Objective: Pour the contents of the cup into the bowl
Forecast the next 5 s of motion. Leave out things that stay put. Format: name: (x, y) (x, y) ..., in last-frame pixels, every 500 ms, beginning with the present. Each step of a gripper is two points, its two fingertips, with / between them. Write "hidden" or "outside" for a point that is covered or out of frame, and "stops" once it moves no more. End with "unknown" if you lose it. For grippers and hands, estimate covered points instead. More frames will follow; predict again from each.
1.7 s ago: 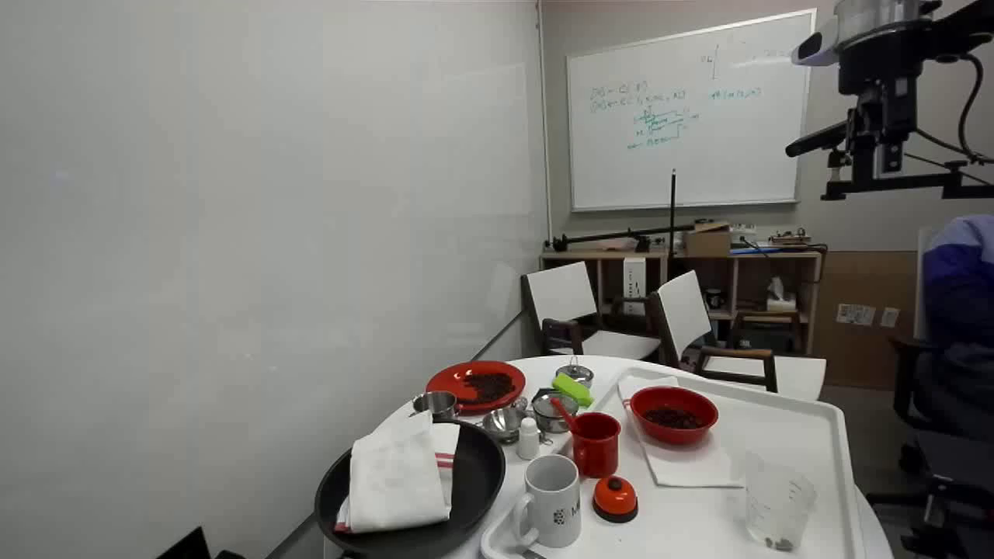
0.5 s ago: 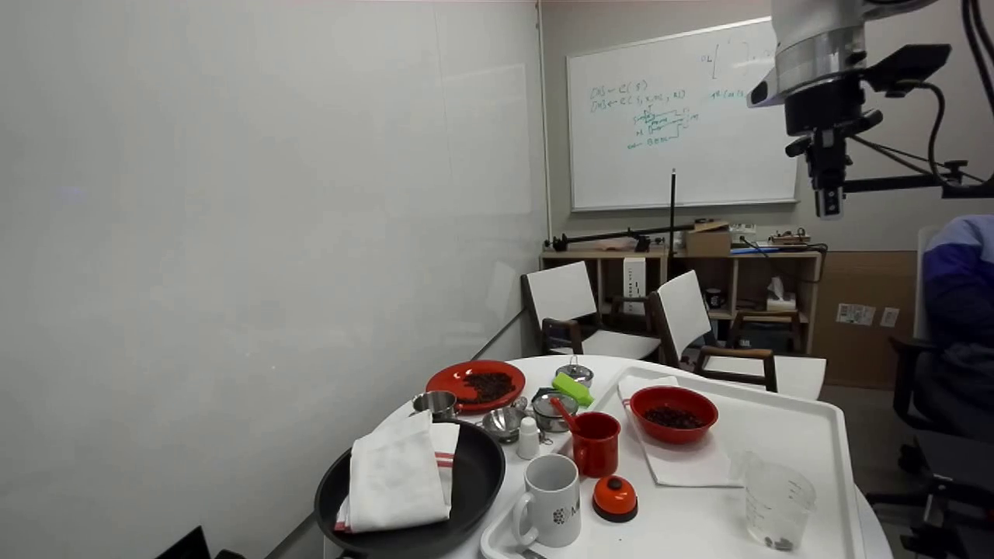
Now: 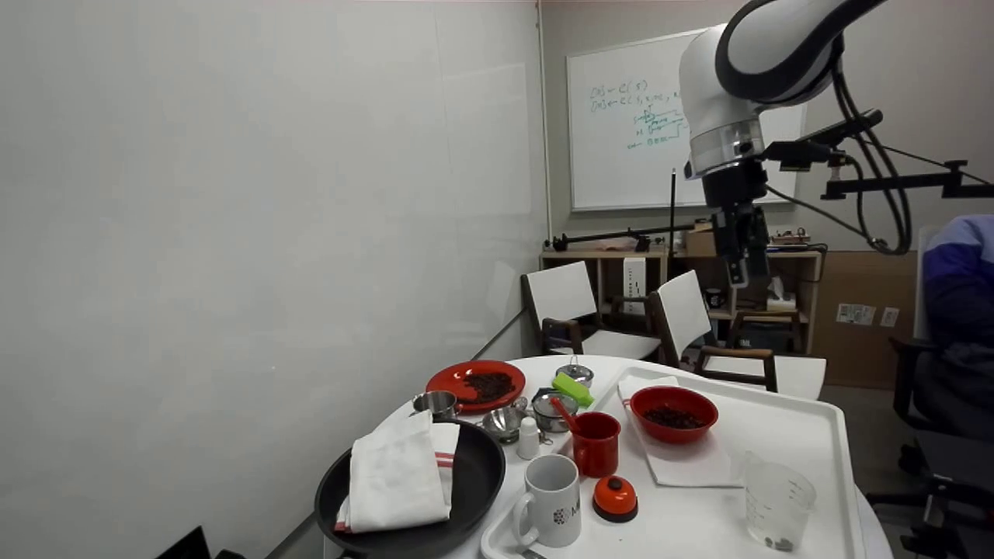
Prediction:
gripper: (761, 276)/(743, 287) (751, 324)/(723, 338) (768, 368)/(737, 385) (787, 396)/(755, 416) (789, 420)/(757, 444) (786, 440)/(752, 466) (782, 433)/(742, 455) (779, 431)/(734, 452) (778, 436)/(732, 456) (775, 448)/(744, 461) (767, 455)/(754, 461)

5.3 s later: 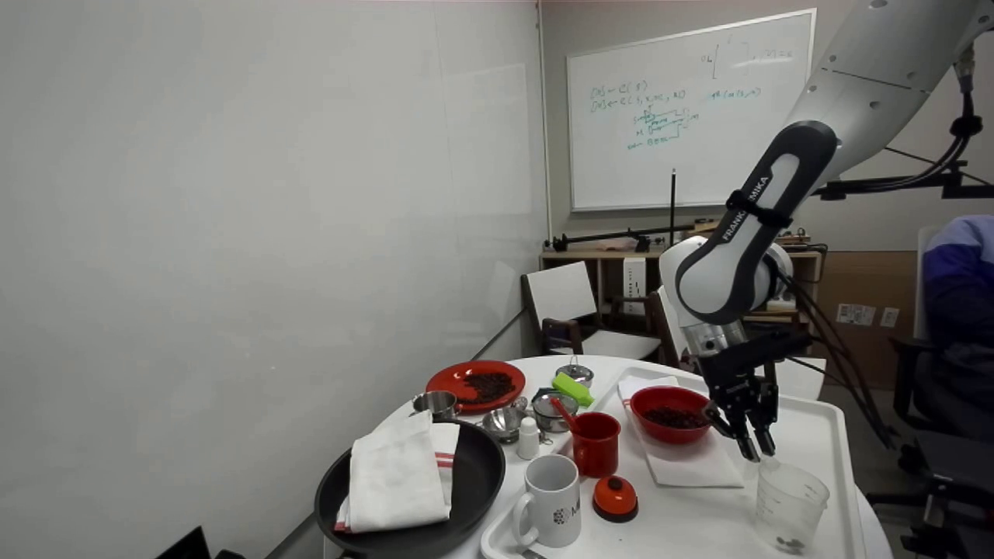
clear plastic measuring cup: (791, 506) (792, 490) (764, 436) (733, 379) (711, 346) (695, 335) (686, 333) (694, 340) (694, 339) (683, 324) (676, 308)
gripper: (768, 454)/(755, 460) (768, 443)/(756, 449) (763, 399)/(752, 405) (724, 342)/(713, 348) (692, 293)/(681, 298) (682, 289)/(671, 295) (673, 301)/(662, 308) (676, 310)/(667, 319) (674, 314)/(666, 323) (665, 301)/(656, 309) (663, 290)/(655, 299)

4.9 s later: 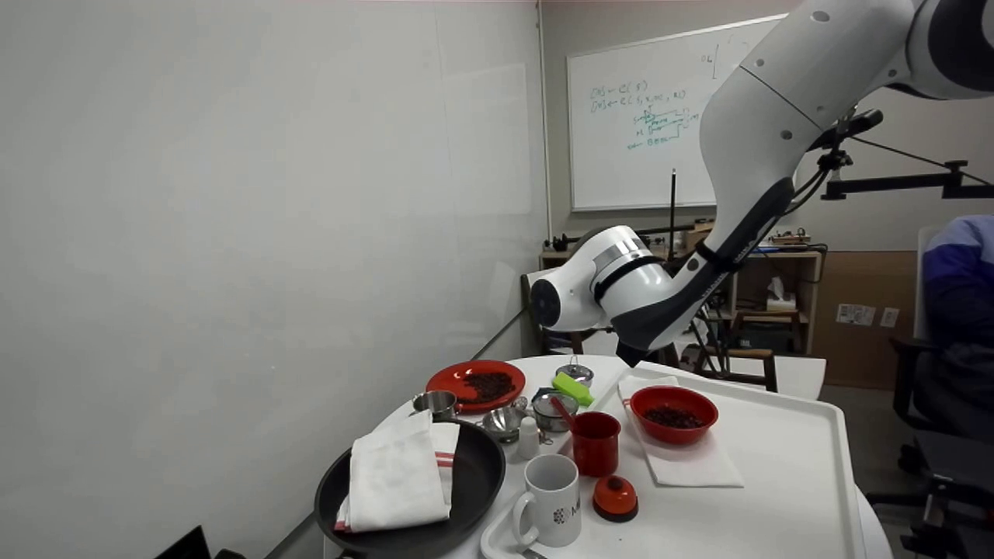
clear plastic measuring cup: (677, 312) (674, 296) (673, 286) (673, 282) (674, 279) (675, 273) (674, 271) (675, 276) (675, 281) (676, 289) (679, 302)
gripper: (665, 293)/(656, 302) (659, 277)/(651, 285) (661, 265)/(653, 273) (660, 263)/(653, 271) (660, 260)/(652, 267) (658, 254)/(649, 260) (657, 250)/(647, 255) (652, 245)/(643, 249) (653, 252)/(644, 256) (657, 278)/(650, 284) (652, 282)/(645, 291)

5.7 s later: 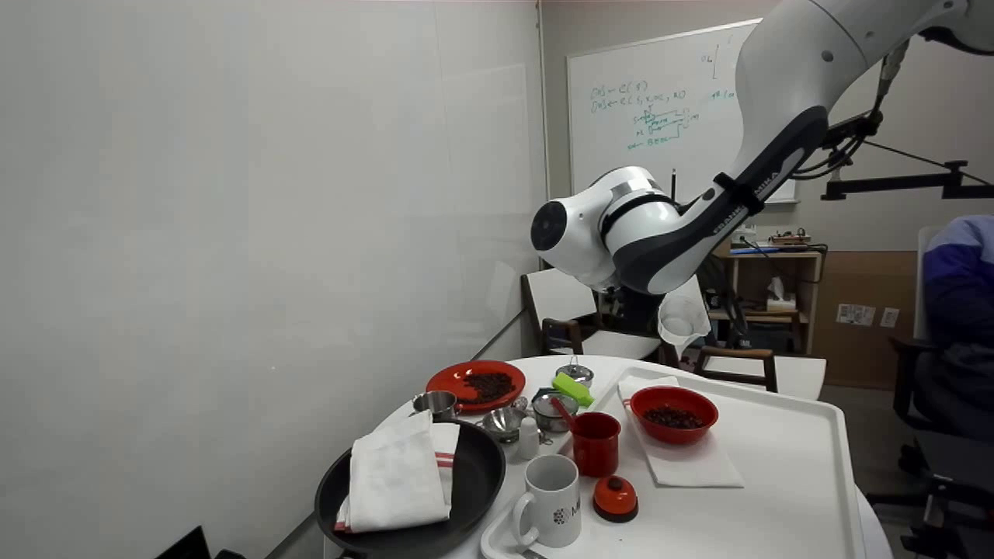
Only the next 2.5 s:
clear plastic measuring cup: (682, 321) (691, 351) (725, 390) (764, 423) (759, 444) (753, 465)
gripper: (653, 291)/(647, 301) (658, 320)/(653, 330) (678, 355)/(675, 366) (734, 387)/(735, 399) (727, 404)/(726, 416) (710, 425)/(708, 438)

